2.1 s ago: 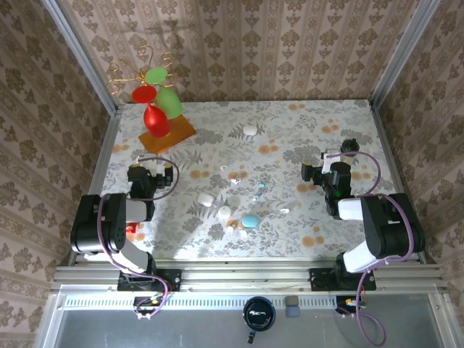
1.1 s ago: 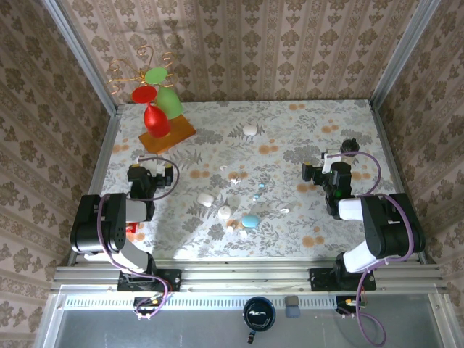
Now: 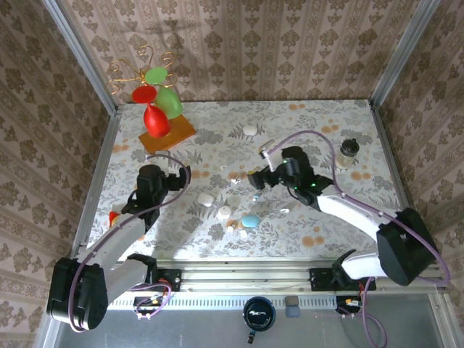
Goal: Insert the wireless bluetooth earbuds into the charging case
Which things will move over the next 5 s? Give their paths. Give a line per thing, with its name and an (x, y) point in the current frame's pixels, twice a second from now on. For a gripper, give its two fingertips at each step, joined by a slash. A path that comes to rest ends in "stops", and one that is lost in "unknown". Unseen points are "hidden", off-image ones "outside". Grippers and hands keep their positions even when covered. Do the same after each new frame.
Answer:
white charging case: (206, 199) (206, 199) (206, 199) (205, 198) (204, 195) (207, 197) (210, 192) (214, 184) (216, 179) (217, 172) (221, 164)
robot's left gripper: (158, 165)/(184, 166) (154, 175)/(176, 168) (155, 178)/(177, 170) (155, 179)/(177, 171) (157, 181)/(179, 173) (159, 179)/(181, 172) (176, 178)/(194, 170) (210, 187)/(219, 178) (215, 179)/(217, 176) (216, 171)/(218, 170) (221, 164)/(223, 167)
robot's right gripper: (250, 172)/(271, 156) (211, 208)/(224, 187) (207, 210)/(218, 190) (208, 204)/(215, 190) (207, 201)/(211, 190) (210, 203)/(213, 194) (220, 184)/(224, 175) (220, 182)/(224, 173) (219, 183)/(222, 173) (224, 183)/(230, 164) (234, 173)/(242, 155)

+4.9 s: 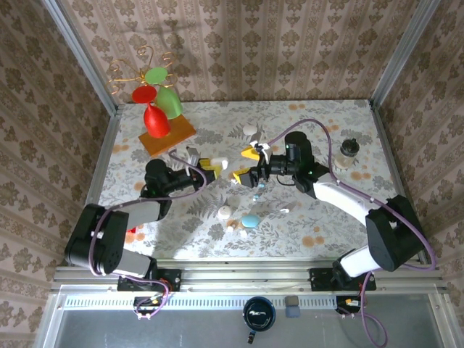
white charging case: (220, 163) (228, 167) (232, 168) (232, 169) (230, 171) (225, 168) (222, 170) (221, 170) (220, 173) stops
robot's left gripper: (219, 164)/(221, 167) (233, 168)/(234, 172) (234, 169)/(235, 173) (235, 171)/(236, 176) (229, 174)/(231, 178) (224, 171)/(226, 175) (221, 172)/(224, 176) (220, 173)/(223, 177) (218, 175)/(220, 180) stops
robot's right gripper: (234, 173)/(241, 154) (235, 170)/(243, 152) (236, 162)/(247, 146) (250, 153)/(268, 138) (282, 161)/(303, 161) (268, 176)/(281, 179) (237, 168)/(248, 169) (224, 170)/(234, 170) (226, 178)/(233, 178) (229, 185)/(234, 185) (232, 185)/(234, 185)

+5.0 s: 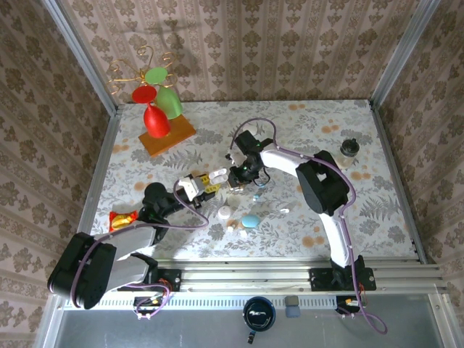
white earbud: (234, 189) hidden hidden hidden hidden (261, 181) (261, 183) hidden hidden hidden (268, 181)
robot's right gripper: (232, 185)/(234, 185) (250, 172)/(252, 172) (263, 168)/(266, 168) (258, 178)/(264, 177) (254, 176)/(264, 175) (256, 175)/(263, 174) (259, 177)/(261, 177) (260, 169)/(262, 169) (263, 177)/(270, 176) (262, 178)/(273, 178) (258, 176)/(271, 176)

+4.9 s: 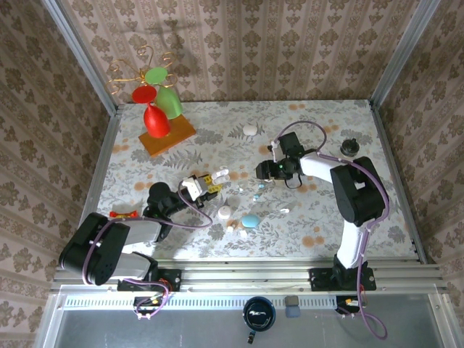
white earbud: (268, 181) hidden (266, 181) (274, 183) hidden hidden hidden hidden (286, 187) (284, 189) (283, 191)
robot's right gripper: (258, 174)/(271, 174) (258, 189)/(269, 189) (262, 176)/(269, 177) (267, 177)/(270, 177) (291, 180)/(295, 179) (286, 185)/(294, 182) (276, 188)/(281, 187) (276, 187)/(279, 186) (285, 185)/(288, 182) (276, 189)/(281, 184) (279, 178)/(290, 177)

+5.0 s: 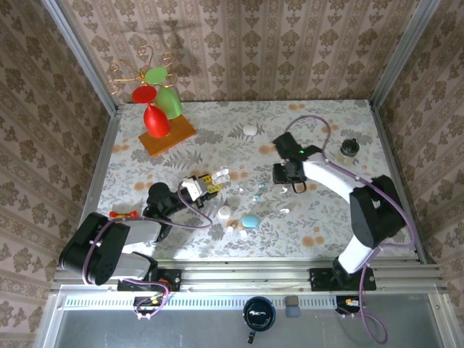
white earbud: (283, 191) (283, 191) (284, 191) (280, 187) (268, 177) (255, 167) (236, 171) (230, 173) (227, 174) (224, 174) (219, 172)
robot's right gripper: (279, 178)/(290, 177) (282, 185)/(289, 189) (283, 186)/(288, 190) (284, 187)/(288, 189) (278, 177)/(282, 177) (259, 164)/(262, 161) (236, 168)/(239, 164) (232, 173)/(234, 169) (229, 174)/(231, 171) (227, 178)/(231, 169) (232, 149)/(244, 142)

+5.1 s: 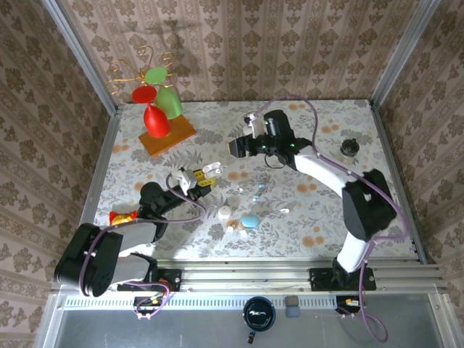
white earbud: (223, 167) (223, 167) hidden hidden hidden hidden hidden (257, 181) (257, 182) hidden (257, 182)
robot's right gripper: (229, 146)/(241, 141) (215, 164)/(225, 161) (219, 169)/(225, 166) (225, 170)/(227, 169) (262, 171)/(265, 170) (258, 178)/(263, 174) (252, 181)/(261, 175) (247, 178)/(256, 174) (250, 178)/(258, 175) (255, 185)/(262, 183) (247, 174)/(254, 172)

